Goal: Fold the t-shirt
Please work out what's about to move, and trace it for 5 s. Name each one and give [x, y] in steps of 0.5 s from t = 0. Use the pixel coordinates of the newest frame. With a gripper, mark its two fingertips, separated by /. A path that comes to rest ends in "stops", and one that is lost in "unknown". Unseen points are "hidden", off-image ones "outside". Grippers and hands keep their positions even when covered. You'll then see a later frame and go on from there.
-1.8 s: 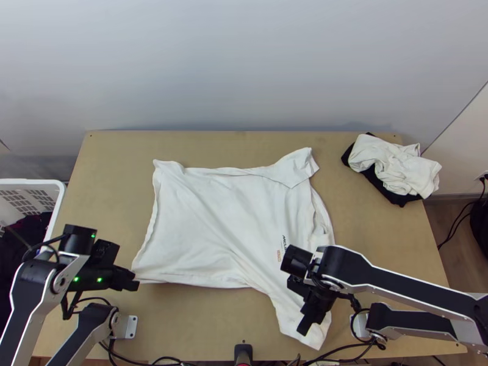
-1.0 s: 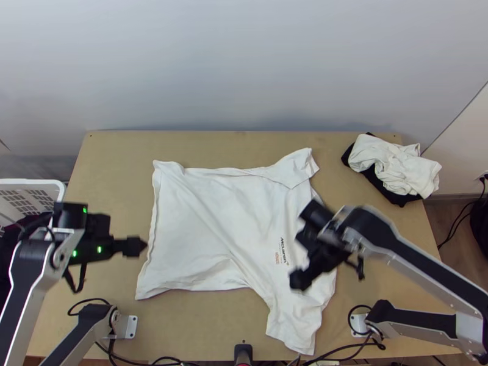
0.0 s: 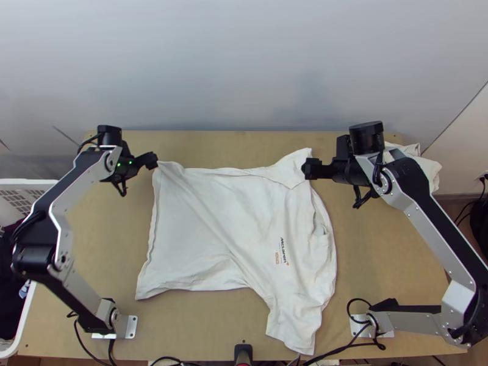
white printed t-shirt: [246, 237] [246, 237] [246, 237] [245, 237] [244, 236] [243, 236] [243, 235] [241, 233] [236, 219] [233, 196] [233, 197]
robot's left gripper: [135, 175]/[156, 166] [144, 169]/[162, 162] [153, 165]/[159, 163] [155, 161]/[155, 161] [153, 156]/[153, 156] [152, 156]/[152, 156] [151, 156]/[151, 156] [149, 156]/[149, 156] [142, 144]/[142, 144] [138, 123]/[138, 123] [136, 128]/[136, 128]
robot's right gripper: [300, 166]/[327, 168] [305, 161]/[332, 163] [303, 160]/[330, 163] [297, 161]/[322, 165] [298, 162]/[320, 168] [299, 169]/[321, 175] [299, 168]/[311, 171] [304, 158]/[304, 158] [308, 125]/[308, 125] [314, 96]/[314, 96] [315, 110]/[315, 110]

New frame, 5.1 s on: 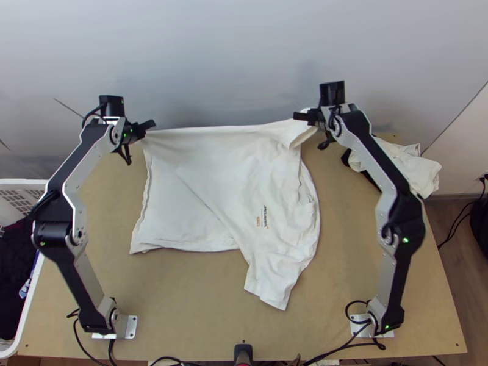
white printed t-shirt: [233, 198] [235, 207] [235, 214] stops
robot's left gripper: [137, 132]/[137, 132] [135, 151]/[135, 151] [134, 176]/[134, 176] [137, 197]/[137, 197] [129, 213]/[147, 207] [123, 217]/[147, 210] [122, 244]/[147, 240] [130, 250]/[148, 247] [142, 238]/[143, 238] [142, 229]/[143, 229] [142, 226]/[143, 226]
robot's right gripper: [316, 114]/[316, 114] [313, 145]/[313, 145] [313, 177]/[313, 177] [312, 210]/[312, 210] [300, 217]/[323, 220] [303, 200]/[329, 202] [301, 211]/[328, 211] [291, 237]/[317, 232] [282, 289]/[306, 278] [274, 307]/[296, 295] [276, 289]/[291, 283]

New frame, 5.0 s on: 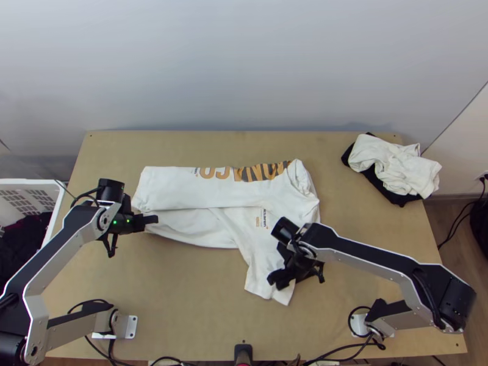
white printed t-shirt: [238, 214] [238, 210] [235, 198] [236, 187] [235, 179] [236, 179] [235, 178] [235, 179] [236, 179] [239, 180] [232, 169]
robot's left gripper: [142, 226]/[143, 226] [140, 223]/[141, 223] [135, 206]/[136, 206] [129, 172]/[130, 171] [141, 160]/[141, 160] [139, 167]/[158, 159] [131, 163]/[153, 155] [134, 178]/[157, 172] [144, 185]/[165, 181] [159, 185]/[161, 184] [156, 152]/[158, 152]
robot's right gripper: [276, 289]/[291, 283] [283, 267]/[283, 267] [287, 217]/[287, 217] [292, 174]/[292, 174] [294, 159]/[294, 159] [290, 157]/[307, 161] [289, 145]/[312, 150] [268, 152]/[293, 153] [251, 162]/[276, 160] [241, 171]/[265, 168] [241, 189]/[264, 185]

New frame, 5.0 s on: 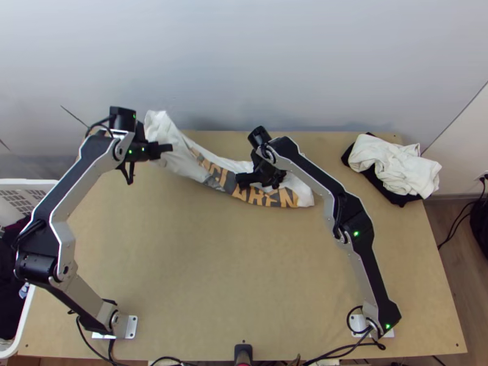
white printed t-shirt: [232, 169] [246, 171] [260, 172] [274, 173] [274, 179] [272, 181] stops
robot's left gripper: [156, 152]/[158, 152] [174, 138]/[176, 138] [211, 139]/[213, 140] [266, 164]/[267, 165] [283, 181]/[290, 184] [258, 146]/[284, 151] [212, 148]/[239, 150] [215, 160]/[240, 162] [228, 172]/[251, 177] [229, 175]/[251, 181] [215, 149]/[241, 151]
robot's right gripper: [241, 189]/[264, 185] [251, 179]/[274, 177] [280, 154]/[306, 156] [307, 151]/[334, 157] [315, 157]/[341, 165] [303, 153]/[329, 159] [260, 167]/[285, 167] [295, 186]/[320, 187] [298, 187]/[322, 188] [295, 170]/[322, 170] [282, 191]/[306, 174]

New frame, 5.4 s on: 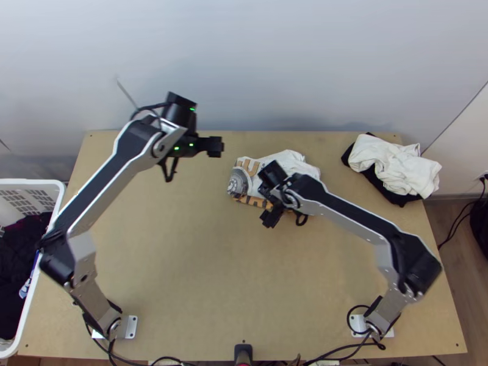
white printed t-shirt: [275, 183] [275, 182] [276, 182] [283, 175] [308, 152] [374, 143] [448, 139] [407, 143] [399, 163] [397, 163] [393, 165]
robot's left gripper: [193, 146]/[220, 147] [180, 150]/[208, 151] [176, 152]/[204, 152] [171, 152]/[199, 151] [161, 151]/[190, 150] [154, 155]/[182, 153] [148, 163]/[176, 161] [135, 166]/[162, 163] [133, 170]/[160, 165] [131, 173]/[157, 168] [116, 175]/[144, 168]
robot's right gripper: [269, 213]/[285, 191] [267, 206]/[281, 186] [280, 197]/[282, 195] [284, 179]/[286, 177] [311, 141]/[315, 140] [398, 110]/[402, 111] [466, 126]/[470, 128] [415, 132]/[418, 132] [396, 164]/[407, 166] [398, 134]/[424, 145] [373, 154]/[396, 164]

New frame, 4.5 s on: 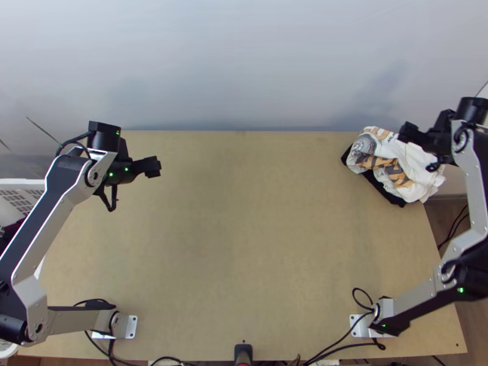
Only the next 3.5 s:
robot's left gripper: [131, 173]/[157, 168] [116, 175]/[144, 168] [106, 177]/[134, 169] [85, 177]/[114, 169] [83, 205]/[112, 198] [91, 220]/[119, 214] [90, 222]/[120, 219] [88, 222]/[120, 221]
robot's right gripper: [398, 134]/[424, 145] [373, 154]/[396, 164] [380, 145]/[404, 155] [370, 131]/[401, 137] [349, 188]/[381, 188] [358, 216]/[391, 216] [364, 221]/[397, 223] [365, 221]/[397, 224]

